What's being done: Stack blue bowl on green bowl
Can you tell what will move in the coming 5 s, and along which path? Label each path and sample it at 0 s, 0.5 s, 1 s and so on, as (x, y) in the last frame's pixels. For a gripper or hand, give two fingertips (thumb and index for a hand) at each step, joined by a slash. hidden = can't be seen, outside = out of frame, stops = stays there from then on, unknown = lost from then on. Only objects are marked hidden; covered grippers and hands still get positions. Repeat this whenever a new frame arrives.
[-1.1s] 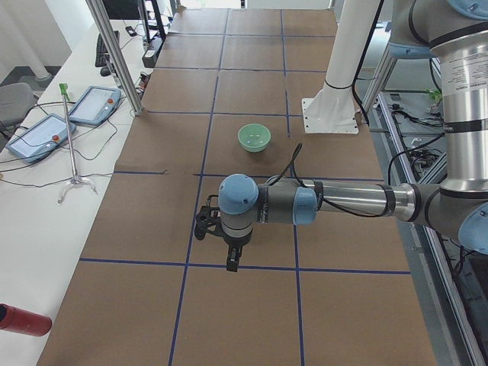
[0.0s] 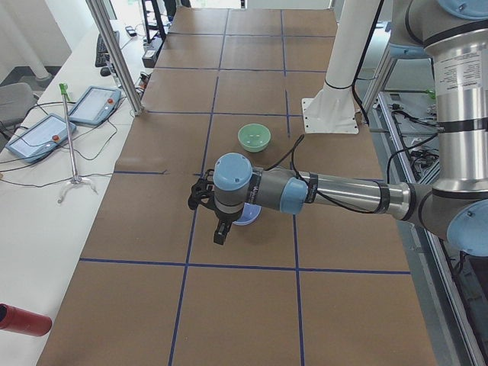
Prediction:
blue bowl: (242, 210) (242, 210) (242, 210) (242, 210) (242, 195) (243, 162) (245, 138) (249, 133) (252, 128) stops
robot gripper: (218, 244)/(221, 238) (228, 239)/(231, 230) (239, 233)/(241, 222) (245, 229)/(246, 220) (247, 210)/(248, 206) (248, 175)/(249, 171) (251, 150)/(252, 146) (256, 143)/(256, 140) (260, 138)/(260, 135) (260, 141)/(260, 137) (259, 144)/(259, 139)

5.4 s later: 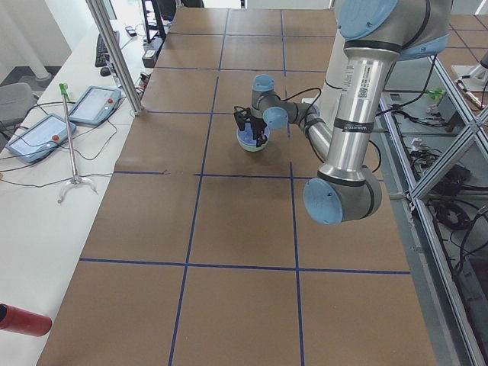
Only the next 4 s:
robot gripper: (259, 146)/(259, 141) (237, 160)/(240, 152) (232, 200)/(235, 192) (229, 243)/(231, 235) (226, 277)/(229, 269) (228, 277)/(231, 270) stops
human hand on the right: outside outside outside outside outside outside (63, 28)/(67, 30) (76, 31)/(81, 30) (90, 34)/(95, 30)

